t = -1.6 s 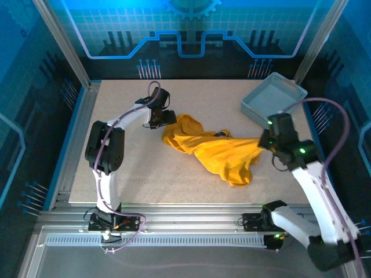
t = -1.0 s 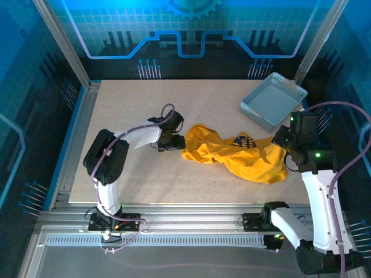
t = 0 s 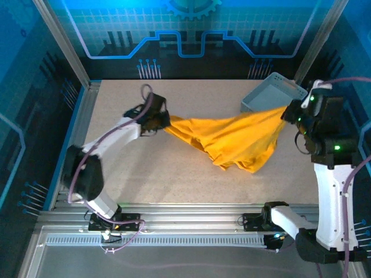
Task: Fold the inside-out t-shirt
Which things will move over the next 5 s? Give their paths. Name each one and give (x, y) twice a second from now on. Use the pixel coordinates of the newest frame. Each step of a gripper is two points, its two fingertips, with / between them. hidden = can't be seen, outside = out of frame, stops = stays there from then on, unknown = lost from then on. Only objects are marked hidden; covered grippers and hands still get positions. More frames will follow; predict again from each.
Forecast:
yellow t-shirt: (232, 138) (221, 145) (210, 152) (205, 155) (206, 155) (209, 145) (225, 123) (219, 140) (198, 149) (191, 137) (183, 125)
robot's left gripper: (165, 122)/(165, 122) (135, 90)/(135, 90) (150, 183)/(162, 182) (149, 173)/(163, 171) (155, 176)/(164, 175) (156, 156)/(157, 156) (105, 86)/(106, 86) (102, 85)/(103, 85) (130, 103)/(130, 103) (130, 92)/(130, 92) (119, 92)/(128, 83)
robot's right gripper: (295, 104)/(295, 104) (303, 75)/(304, 75) (283, 154)/(284, 155) (282, 152)/(283, 152) (283, 147)/(284, 148) (293, 129)/(293, 129) outside (368, 33)/(369, 33) (244, 62)/(244, 62) (227, 60)/(228, 60) (224, 57)/(231, 58)

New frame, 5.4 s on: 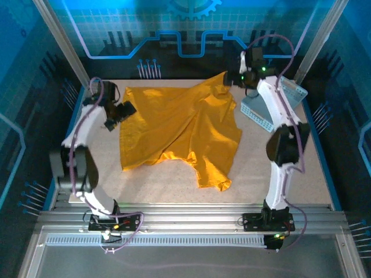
yellow t-shirt: (183, 127) (183, 127) (183, 127) (183, 127) (186, 130) (188, 139) (188, 138) (188, 137) (189, 135) (191, 131) (191, 131)
robot's left gripper: (117, 125)/(132, 113) (120, 159)/(132, 151) (126, 167)/(134, 162) (128, 161)/(129, 160) (119, 165)/(120, 163) (127, 155)/(130, 152) (128, 181)/(139, 174) (133, 189)/(139, 185) (133, 160)/(134, 159) (130, 142)/(137, 138) (129, 158)/(137, 152)
robot's right gripper: (226, 81)/(243, 83) (231, 152)/(247, 155) (225, 169)/(239, 172) (231, 177)/(232, 177) (259, 160)/(259, 160) (257, 160)/(257, 160) (257, 162)/(258, 162) (258, 162)/(258, 162) (263, 140)/(263, 140) (251, 126)/(251, 126) (250, 127)/(251, 127)

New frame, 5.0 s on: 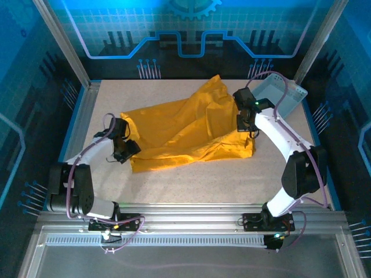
yellow t-shirt: (191, 131) (191, 131) (191, 131) (191, 131) (191, 131) (191, 130) (191, 120) (196, 106) (191, 125) (186, 107) (184, 61)
robot's left gripper: (128, 157)/(137, 152) (138, 144)/(140, 143) (136, 142)/(142, 138) (133, 147)/(140, 143) (138, 150)/(143, 147) (141, 146)/(141, 145) (127, 127)/(127, 127) (94, 97)/(95, 97) (98, 74)/(99, 74) (106, 52)/(106, 52) (81, 23)/(82, 23)
robot's right gripper: (250, 127)/(251, 127) (251, 128)/(252, 128) (251, 128)/(252, 128) (251, 128)/(251, 128) (251, 128)/(251, 128) (251, 128)/(251, 128) (265, 108)/(266, 108) (302, 75)/(302, 75) (292, 45)/(293, 45) (251, 24)/(251, 24) outside

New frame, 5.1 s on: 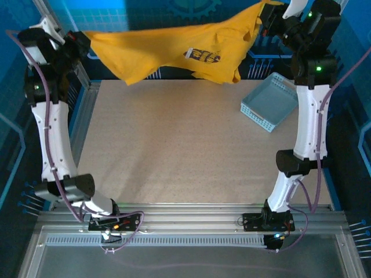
yellow t-shirt: (183, 52) (183, 105) (188, 138) (187, 134) (186, 131) (186, 131) (185, 131) (184, 131) (182, 131) (178, 132) (176, 132)
robot's left gripper: (85, 35)/(85, 35) (123, 129)/(123, 129) (124, 161)/(124, 161) (120, 151)/(120, 151) (118, 143)/(125, 135) (133, 161)/(144, 153) (133, 166)/(142, 159) (125, 162)/(133, 155) (123, 162)/(131, 155) (117, 162)/(125, 154) (114, 161)/(122, 153)
robot's right gripper: (264, 4)/(264, 4) (245, 119)/(245, 119) (254, 165)/(254, 165) (241, 125)/(242, 125) (226, 113)/(237, 113) (235, 146)/(249, 147) (238, 154)/(243, 154) (246, 145)/(246, 145) (239, 152)/(250, 151) (229, 167)/(242, 167) (234, 154)/(240, 153)

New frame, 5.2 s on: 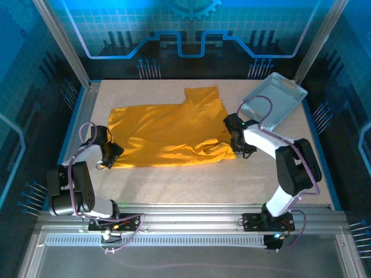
robot's right gripper: (243, 150)/(248, 150) (234, 149)/(246, 150) (234, 153)/(244, 157) (234, 150)/(242, 152) (246, 149)/(255, 151) (219, 137)/(229, 138) (218, 135)/(219, 135) (210, 114)/(210, 114) (216, 122)/(226, 120) (225, 131)/(233, 132) (231, 119)/(231, 119)

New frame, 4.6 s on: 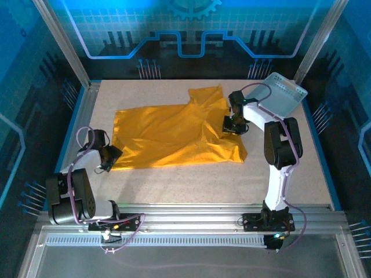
yellow t-shirt: (180, 132) (180, 131) (180, 130) (179, 129) (179, 129) (182, 138) stops
robot's left gripper: (111, 164)/(118, 155) (111, 164)/(118, 155) (111, 164)/(118, 155) (109, 163)/(117, 153) (127, 149)/(138, 139) (127, 170)/(137, 159) (112, 131)/(123, 119) (112, 118)/(122, 110) (116, 122)/(123, 116) (118, 120)/(118, 120) (118, 120)/(118, 120)
robot's right gripper: (226, 132)/(231, 133) (231, 116)/(232, 116) (226, 112)/(228, 111) (221, 108)/(232, 106) (205, 126)/(216, 126) (220, 147)/(232, 150) (214, 112)/(227, 113) (206, 100)/(219, 100) (210, 91)/(223, 91) (209, 94)/(222, 95) (218, 93)/(222, 94)

